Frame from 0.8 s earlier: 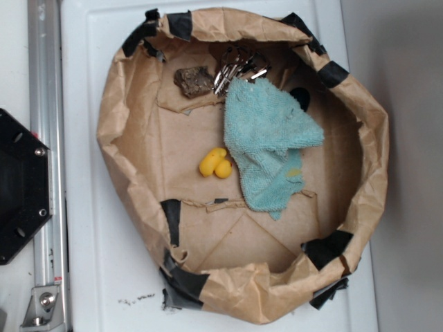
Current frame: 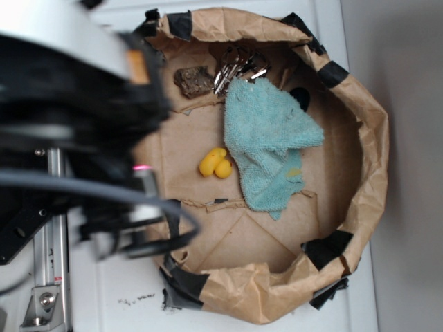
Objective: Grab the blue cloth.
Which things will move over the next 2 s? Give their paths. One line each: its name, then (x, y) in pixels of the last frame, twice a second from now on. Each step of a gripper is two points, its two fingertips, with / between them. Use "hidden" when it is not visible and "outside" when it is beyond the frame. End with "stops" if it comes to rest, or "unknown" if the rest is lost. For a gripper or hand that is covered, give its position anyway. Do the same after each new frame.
robot's right gripper: (118, 90)/(138, 194) (274, 105)/(282, 177) (277, 109)/(280, 164) (273, 124)/(274, 147) (277, 131)/(278, 153)

